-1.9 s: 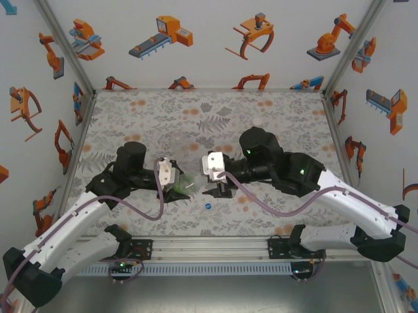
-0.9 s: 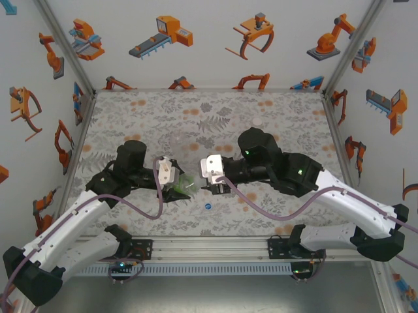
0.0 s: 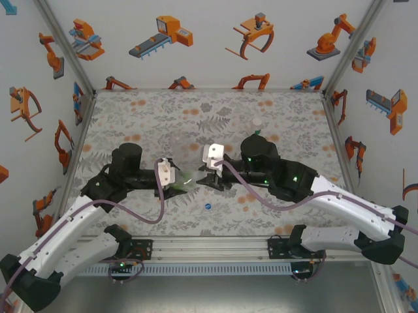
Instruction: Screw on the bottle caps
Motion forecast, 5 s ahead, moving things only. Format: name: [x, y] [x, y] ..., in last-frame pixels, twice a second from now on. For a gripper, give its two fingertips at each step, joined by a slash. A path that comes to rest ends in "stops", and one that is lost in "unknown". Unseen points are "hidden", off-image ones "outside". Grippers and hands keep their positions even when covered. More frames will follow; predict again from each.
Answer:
bottle with green label: [185, 179] [183, 175] [183, 174] [185, 178] [188, 186] [189, 187] [188, 186] [186, 181] [185, 175] [186, 175] [187, 178]
robot's left gripper: [189, 174]/[189, 189] [185, 167]/[188, 182] [185, 166]/[188, 181] [190, 172]/[190, 187] [194, 182]/[191, 197] [194, 184]/[192, 199] [193, 182]/[191, 197] [191, 177]/[191, 192] [189, 169]/[191, 184] [190, 170]/[191, 184] [192, 173]/[192, 188]
robot's right gripper: [192, 177]/[194, 166] [195, 157]/[202, 153] [197, 153]/[203, 152] [197, 167]/[205, 155] [202, 190]/[202, 170] [195, 194]/[193, 181] [195, 189]/[194, 177] [196, 166]/[202, 161] [200, 151]/[209, 151] [203, 167]/[208, 154] [199, 180]/[198, 163]

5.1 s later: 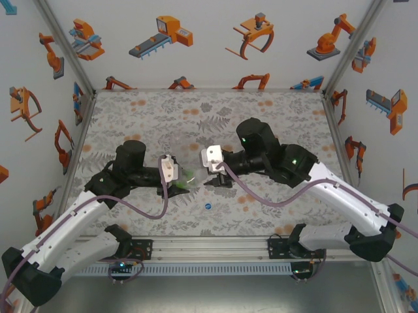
bottle with green label: [187, 178] [188, 180] [186, 177] [186, 176] [185, 175] [184, 173] [181, 171] [182, 169] [194, 161] [210, 151] [225, 142]
robot's left gripper: [192, 173]/[192, 188] [193, 175]/[192, 190] [191, 172]/[191, 187] [190, 168]/[191, 183] [190, 170]/[191, 185] [188, 166]/[190, 181] [185, 164]/[188, 179] [185, 163]/[188, 178] [184, 158]/[189, 179] [180, 155]/[187, 175] [166, 143]/[179, 158]
robot's right gripper: [198, 182]/[196, 166] [197, 182]/[195, 170] [193, 167]/[196, 158] [199, 149]/[205, 149] [199, 141]/[209, 142] [192, 148]/[203, 149] [191, 153]/[199, 154] [192, 152]/[199, 153] [209, 141]/[217, 142] [221, 126]/[230, 125] [221, 124]/[229, 123]

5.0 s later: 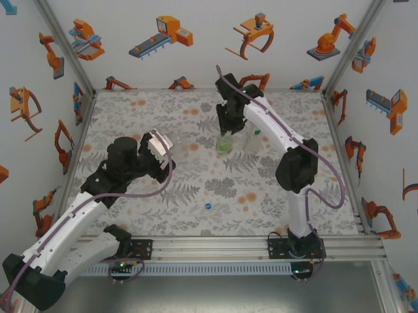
clear plastic bottle: [180, 146] [180, 146] [180, 146] [180, 146] [180, 146] [180, 146] [180, 146] [179, 143] [178, 141] [178, 139] [180, 137]
robot's left gripper: [166, 143]/[179, 159] [161, 137]/[176, 150] [160, 137]/[176, 150] [157, 134]/[173, 147] [164, 143]/[180, 153] [172, 140]/[188, 149] [173, 135]/[190, 142] [174, 132]/[189, 138] [176, 130]/[189, 135] [176, 130]/[187, 135] [184, 122]/[192, 131]
robot's right gripper: [221, 124]/[229, 123] [219, 124]/[227, 123] [216, 119]/[227, 118] [213, 115]/[225, 113] [220, 117]/[232, 115] [224, 125]/[236, 124] [225, 126]/[236, 125] [224, 126]/[236, 125] [225, 126]/[236, 125] [226, 127]/[238, 126] [227, 132]/[237, 129]

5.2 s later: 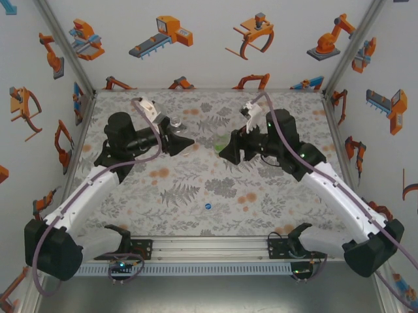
clear plastic bottle: [181, 137] [179, 139] [181, 142] [179, 140] [183, 129] [184, 126] [184, 124] [180, 125] [172, 126] [166, 130] [164, 143]
robot's left gripper: [186, 121]/[192, 133] [187, 125]/[188, 140] [188, 128]/[188, 143] [187, 122]/[187, 144] [187, 110]/[189, 135] [187, 109]/[189, 131] [190, 112]/[191, 134] [190, 115]/[190, 131] [182, 116]/[187, 131] [170, 126]/[177, 140] [167, 137]/[174, 150]
robot's right gripper: [219, 141]/[230, 135] [196, 153]/[200, 134] [182, 158]/[183, 141] [182, 156]/[183, 140] [183, 145]/[184, 128] [183, 141]/[186, 125] [183, 140]/[185, 125] [183, 139]/[185, 124] [191, 147]/[197, 132] [212, 146]/[223, 143] [211, 172]/[220, 170]

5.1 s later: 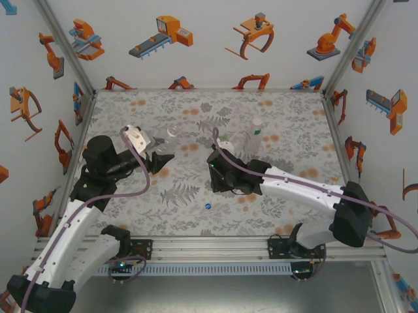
clear plastic bottle: [163, 145] [162, 141] [161, 140] [162, 140] [162, 140] [162, 140] [163, 140] [163, 140] [163, 140] [166, 146] [174, 161]
robot's left gripper: [165, 137]/[173, 149] [162, 133]/[171, 146] [161, 133]/[170, 145] [162, 133]/[171, 145] [162, 133]/[171, 145] [162, 133]/[171, 145] [162, 133]/[172, 145] [163, 133]/[172, 145] [163, 133]/[172, 145] [168, 138]/[176, 151] [181, 152]/[184, 167]
robot's right gripper: [210, 175]/[219, 173] [202, 188]/[211, 185] [200, 196]/[210, 193] [201, 197]/[210, 195] [200, 197]/[208, 195] [200, 198]/[208, 196] [199, 199]/[208, 197] [199, 200]/[208, 198] [200, 199]/[207, 198] [206, 178]/[214, 177] [211, 164]/[218, 160]

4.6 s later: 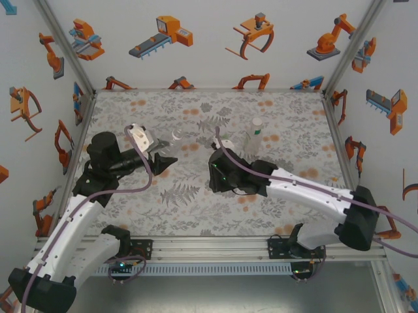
clear plastic bottle: [167, 147] [176, 165] [179, 176] [184, 184] [185, 186] [185, 187] [183, 186] [180, 182] [178, 178] [178, 175] [178, 171]
blue and white bottle cap: hidden hidden [216, 181] [208, 182] [206, 183] [204, 184] [201, 183] [197, 178] [195, 173] [195, 169] [195, 164]
robot's left gripper: [170, 140]/[177, 153] [183, 157]/[186, 172] [188, 170]/[188, 186] [191, 178]/[189, 194] [191, 179]/[189, 195] [191, 180]/[189, 196] [191, 181]/[189, 197] [186, 175]/[186, 191] [182, 166]/[185, 181] [179, 162]/[183, 177] [183, 161]/[186, 176]
robot's right gripper: [209, 174]/[217, 172] [211, 165]/[218, 160] [210, 181]/[213, 171] [205, 186]/[205, 174] [201, 188]/[201, 177] [198, 188]/[197, 177] [199, 191]/[197, 179] [194, 179]/[196, 169] [198, 158]/[203, 154] [199, 150]/[203, 151] [197, 153]/[206, 154]

